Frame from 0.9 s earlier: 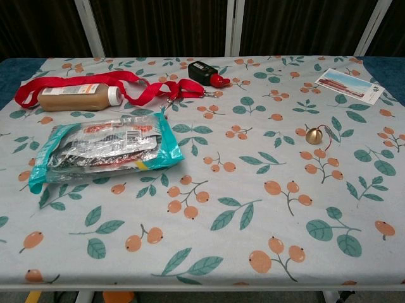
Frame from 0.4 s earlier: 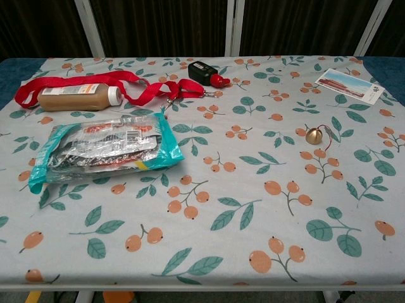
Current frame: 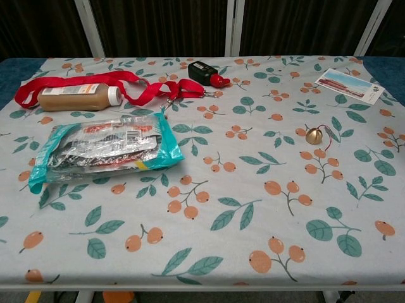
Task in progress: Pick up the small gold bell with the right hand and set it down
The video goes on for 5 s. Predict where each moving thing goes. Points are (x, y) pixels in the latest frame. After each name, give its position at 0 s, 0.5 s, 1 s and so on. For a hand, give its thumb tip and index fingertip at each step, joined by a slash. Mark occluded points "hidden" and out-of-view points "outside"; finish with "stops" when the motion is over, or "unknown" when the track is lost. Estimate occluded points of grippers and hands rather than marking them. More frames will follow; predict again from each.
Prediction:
small gold bell with red string: (315, 136) (315, 136) (315, 136) (315, 136) (315, 136) (315, 136) (315, 136) (315, 135) (313, 90) (306, 40) (319, 24)
right robot hand: outside (350, 121)/(311, 82) (334, 130)/(306, 105) (326, 133)/(306, 117) (320, 132)/(309, 123) (319, 132)/(313, 126) (320, 131)/(316, 127) (320, 129)/(318, 125) (320, 83)/(318, 79) (315, 32)/(315, 27) (330, 18)/(330, 11)

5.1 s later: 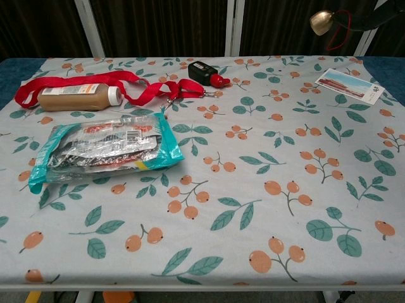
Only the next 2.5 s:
small gold bell with red string: (323, 23) (354, 50) (352, 89) (336, 131) (333, 140) (328, 141)
right robot hand: (334, 16)/(334, 10) (361, 45)/(360, 39) (360, 83)/(359, 78) (343, 125)/(341, 121) (342, 135)/(339, 131) (372, 121)/(346, 68)

